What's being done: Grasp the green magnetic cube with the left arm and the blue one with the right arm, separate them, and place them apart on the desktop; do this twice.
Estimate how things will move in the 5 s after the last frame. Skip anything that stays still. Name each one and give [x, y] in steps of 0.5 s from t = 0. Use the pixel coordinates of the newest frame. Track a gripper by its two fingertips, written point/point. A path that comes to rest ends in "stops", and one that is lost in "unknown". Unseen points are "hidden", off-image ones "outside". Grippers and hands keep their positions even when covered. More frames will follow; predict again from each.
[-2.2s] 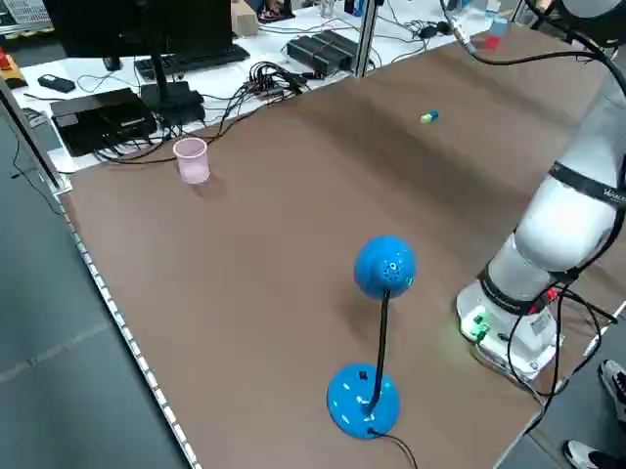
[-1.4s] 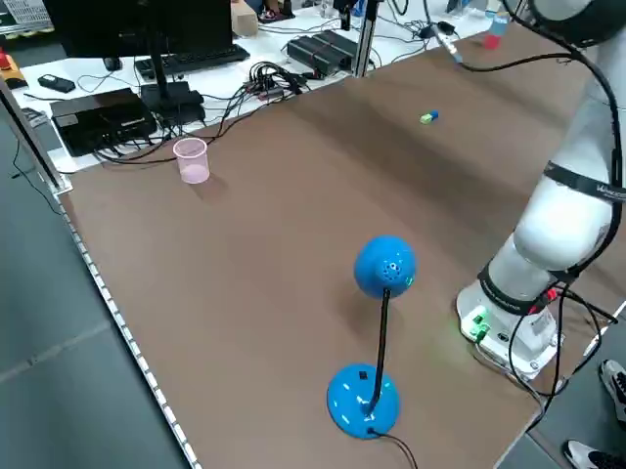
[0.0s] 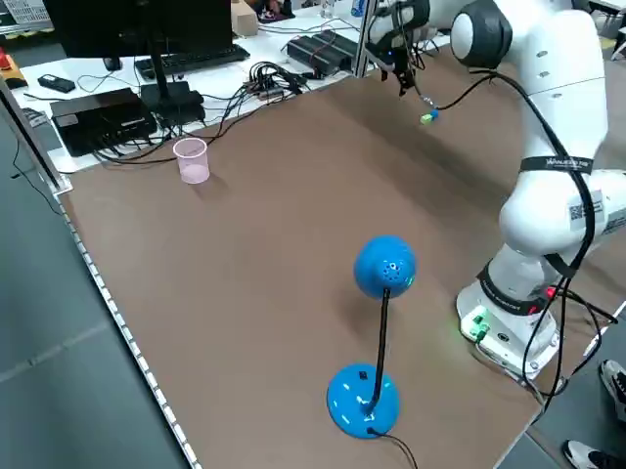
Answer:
left gripper: [383, 80]/[402, 96] [395, 90]/[412, 104] [406, 100]/[423, 113] [418, 110]/[433, 121] [417, 115]/[431, 124] [418, 118]/[430, 126] [420, 120]/[429, 127] [422, 121]/[426, 126] [420, 121]/[425, 125] stops
right gripper: outside outside outside outside [448, 94]/[462, 106] [442, 101]/[455, 112] [433, 111]/[444, 121] [430, 111]/[440, 120] stops

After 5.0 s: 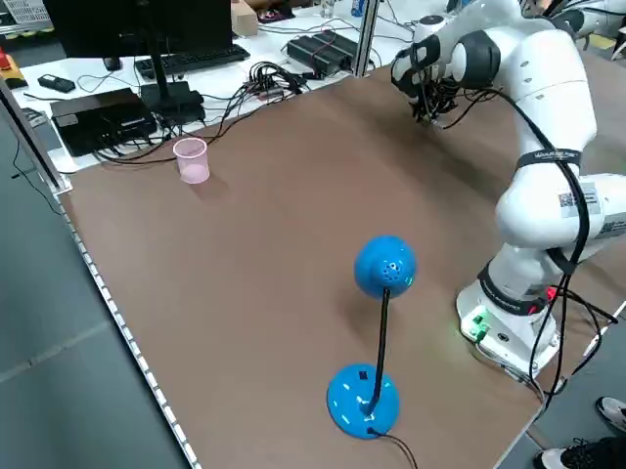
green magnetic cube: hidden hidden hidden [366, 139] hidden hidden hidden hidden hidden [372, 107] [372, 107]
left gripper: [417, 120]/[422, 123] [393, 121]/[398, 125] [379, 127]/[385, 130] [368, 134]/[374, 137] [365, 126]/[372, 130] [366, 109]/[376, 113] [368, 91]/[381, 96] [379, 88]/[393, 95] [395, 96]/[410, 105] [412, 103]/[427, 115] [419, 108]/[433, 120]

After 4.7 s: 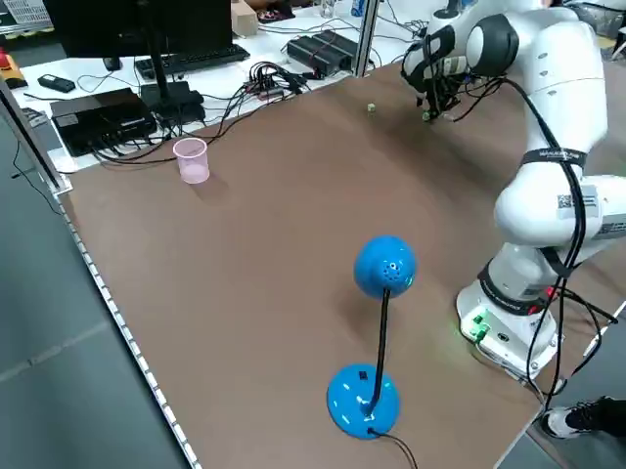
left gripper: [419, 106]/[433, 119] [419, 109]/[432, 121] [422, 113]/[431, 122] [424, 117]/[430, 122] [424, 117]/[430, 122] [424, 117]/[430, 122] [423, 117]/[429, 122] [423, 117]/[429, 122] [422, 117]/[429, 122] [424, 120]/[431, 124] [431, 125]/[438, 130]

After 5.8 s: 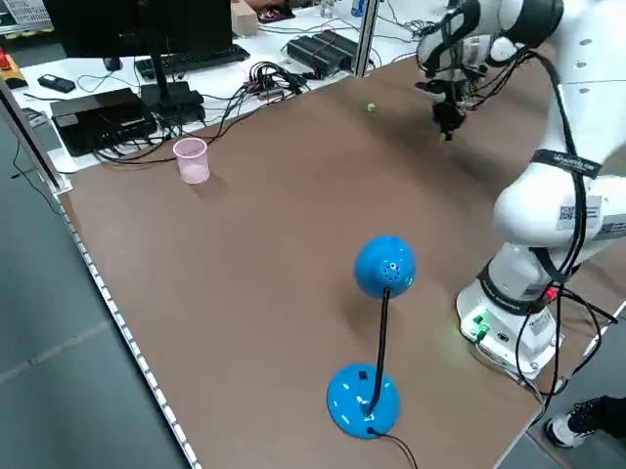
green magnetic cube: [443, 137] [480, 156] hidden hidden hidden hidden hidden hidden hidden hidden hidden
left gripper: [441, 135]/[449, 140] [477, 154]/[487, 158] [502, 170]/[511, 173] [505, 173]/[516, 177] [455, 133]/[472, 141] [416, 103]/[437, 114] [419, 112]/[439, 122] [422, 118]/[440, 129] [426, 119]/[441, 128] [429, 120]/[442, 128] [433, 120]/[443, 127]
right gripper: [430, 107]/[450, 118] [434, 91]/[455, 103] [445, 79]/[468, 90] [458, 71]/[482, 81] [457, 69]/[480, 79] [457, 68]/[479, 79] [457, 72]/[479, 82] [456, 76]/[478, 87] [454, 84]/[474, 94] [452, 91]/[470, 102] [450, 99]/[465, 110]

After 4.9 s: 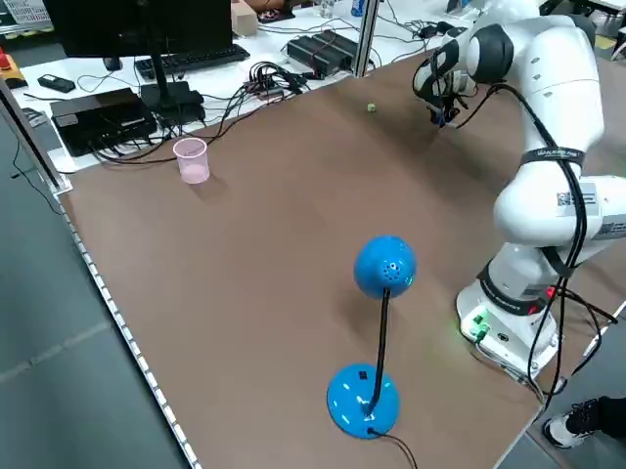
blue magnetic cube: [438, 119] [439, 119] [440, 118] [440, 118] [439, 118] [440, 118] [441, 118] [441, 117] [442, 110] [444, 99] hidden
left gripper: [432, 120]/[442, 127] [433, 120]/[444, 127] [434, 119]/[446, 126] [435, 118]/[447, 125] [435, 118]/[447, 124] [435, 119]/[445, 126] [436, 119]/[444, 125] [437, 119]/[443, 124] [438, 112]/[444, 117] [440, 101]/[446, 106] [441, 97]/[447, 102]
right gripper: [451, 98]/[467, 108] [447, 104]/[461, 114] [444, 110]/[456, 119] [444, 111]/[454, 120] [443, 112]/[453, 120] [444, 112]/[453, 119] [444, 112]/[452, 119] [444, 112]/[451, 118] [446, 106]/[452, 111] [448, 96]/[455, 102] [449, 91]/[456, 97]

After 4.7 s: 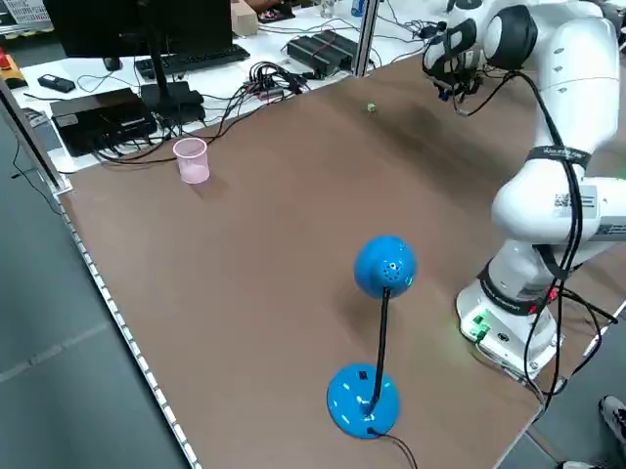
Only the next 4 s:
blue magnetic cube: [445, 95] hidden hidden hidden hidden hidden hidden [476, 121] [476, 121]
left gripper: [441, 97]/[447, 102] [441, 97]/[447, 102] [441, 97]/[447, 102] [441, 97]/[447, 102] [452, 103]/[458, 108] [463, 109]/[469, 114] [471, 114]/[478, 120] [469, 113]/[480, 124] [446, 76]/[463, 91]
right gripper: [449, 92]/[456, 98] [449, 91]/[456, 97] [449, 91]/[456, 96] [449, 90]/[456, 96] [474, 99]/[482, 103] [500, 107]/[509, 110] [521, 111]/[532, 114] [525, 95]/[544, 105] outside

